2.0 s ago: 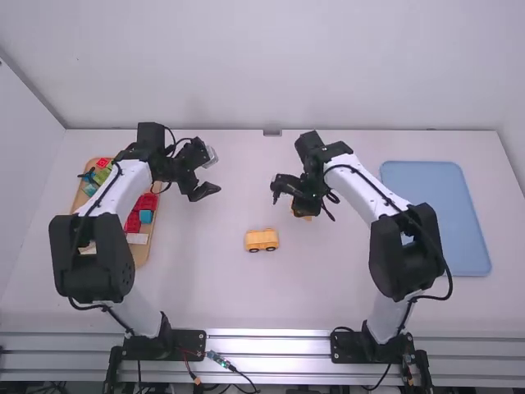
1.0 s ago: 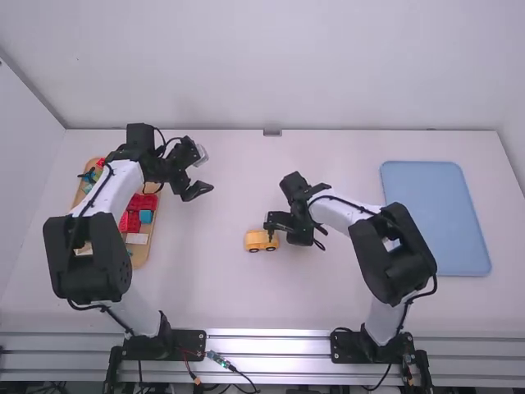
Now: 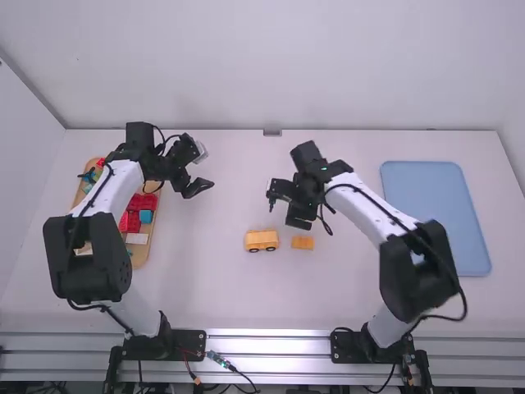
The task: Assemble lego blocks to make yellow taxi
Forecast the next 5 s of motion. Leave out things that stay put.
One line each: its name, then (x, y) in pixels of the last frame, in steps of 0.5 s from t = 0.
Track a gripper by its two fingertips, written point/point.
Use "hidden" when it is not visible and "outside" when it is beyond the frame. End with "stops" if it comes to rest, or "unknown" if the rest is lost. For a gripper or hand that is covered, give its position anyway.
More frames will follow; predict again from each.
robot's left gripper: (199, 157)/(212, 184) (211, 162)/(219, 191) (233, 183)/(237, 213) (254, 206)/(255, 239) (253, 211)/(255, 244) (251, 210)/(255, 243) (251, 210)/(255, 243) (251, 211)/(255, 243) (251, 215)/(254, 247) (250, 219)/(254, 250) (256, 224)/(259, 254)
robot's right gripper: (291, 225)/(295, 193) (306, 233)/(310, 198) (299, 257)/(304, 222) (300, 255)/(306, 223) (295, 249)/(299, 219) (296, 245)/(298, 227) (294, 244)/(295, 232) stops

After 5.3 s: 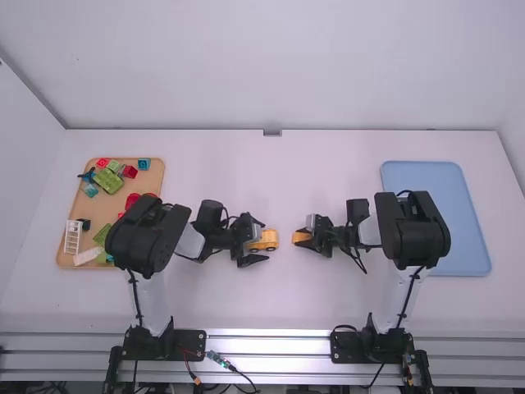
yellow rectangular brick: (303, 237) (303, 237) (303, 237) (303, 237) (303, 237) (303, 237) (303, 237) (302, 235) (295, 235) (284, 236) (272, 238)
robot's right gripper: (295, 242)/(296, 233) (295, 241)/(296, 233) (295, 241)/(296, 233) (295, 241)/(296, 232) (295, 241)/(296, 232) (295, 241)/(296, 232) (295, 241)/(295, 233) (294, 238)/(295, 229) (290, 237)/(291, 229) (276, 241)/(276, 232) (269, 243)/(268, 233)

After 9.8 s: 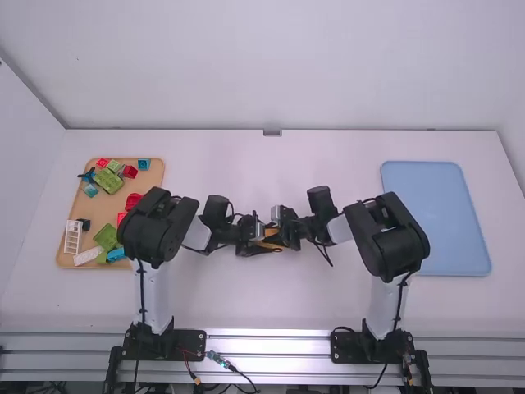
yellow rectangular brick: (272, 232) (274, 231) (274, 232) (274, 233) (274, 234) (273, 232) (275, 229) (278, 222) (276, 226) (272, 227) (274, 222)
robot's right gripper: (263, 239)/(263, 230) (264, 239)/(264, 230) (265, 236)/(265, 227) (265, 239)/(265, 230) (264, 239)/(263, 230) (263, 237)/(263, 229) (262, 237)/(262, 228) (270, 227)/(271, 218) (268, 231)/(269, 222) (263, 232)/(263, 223) (265, 227)/(265, 218)

